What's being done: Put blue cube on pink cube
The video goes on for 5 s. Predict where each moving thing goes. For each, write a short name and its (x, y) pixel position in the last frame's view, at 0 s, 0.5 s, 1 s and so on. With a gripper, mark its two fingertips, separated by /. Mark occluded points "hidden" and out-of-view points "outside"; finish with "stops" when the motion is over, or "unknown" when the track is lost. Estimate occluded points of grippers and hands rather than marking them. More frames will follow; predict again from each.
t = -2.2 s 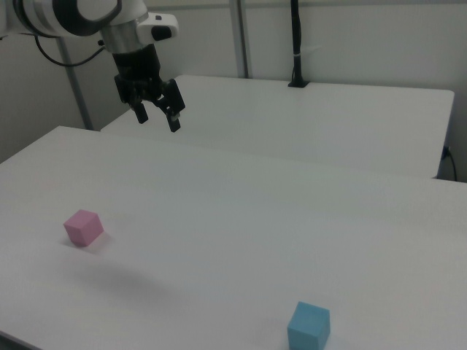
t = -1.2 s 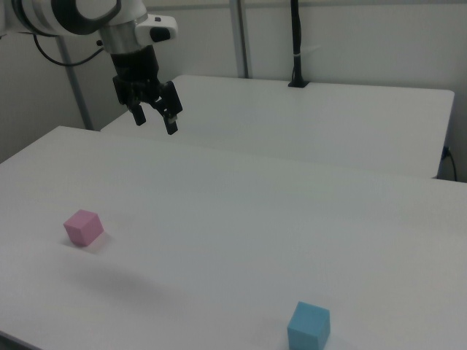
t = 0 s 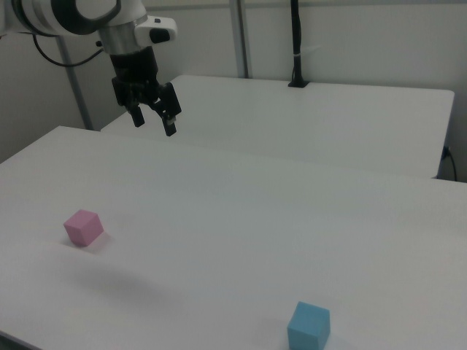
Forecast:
gripper: (172, 134)/(143, 127) (171, 134)/(142, 126) (171, 135)/(142, 127) (172, 134)/(142, 128) (174, 135)/(143, 128) (236, 189)/(197, 179) (314, 283)/(270, 268) (337, 318)/(291, 303) (335, 325)/(291, 309) (331, 324)/(288, 310) (328, 334)/(287, 321)

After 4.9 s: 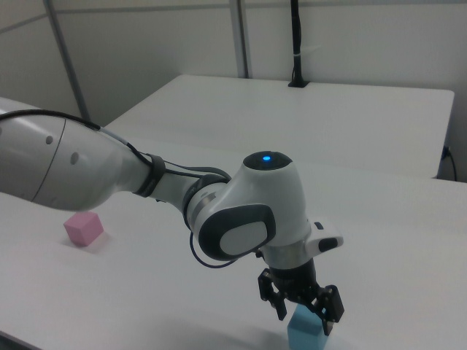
blue cube: (309, 329) (300, 318) (291, 307) (240, 257) (183, 201) (125, 145) (104, 153) (89, 171) (74, 188) (73, 196) (72, 204)
gripper: (329, 332)/(286, 319) (321, 335)/(296, 326) (311, 322)/(287, 314) (260, 234)/(237, 225) (194, 161)/(175, 152) (132, 140)/(115, 134) (97, 156)/(81, 151) (89, 170)/(74, 166) (82, 189)/(66, 186) (86, 201)/(72, 198) (80, 204)/(66, 201)

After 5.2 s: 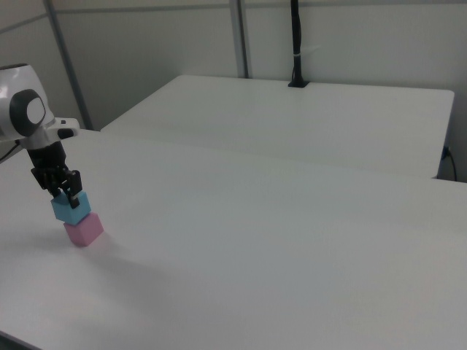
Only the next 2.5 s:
gripper: (77, 206)/(63, 203) (77, 210)/(64, 207) (83, 208)/(60, 204) (105, 182)/(84, 177) (164, 136)/(137, 132) (186, 135)/(152, 132)

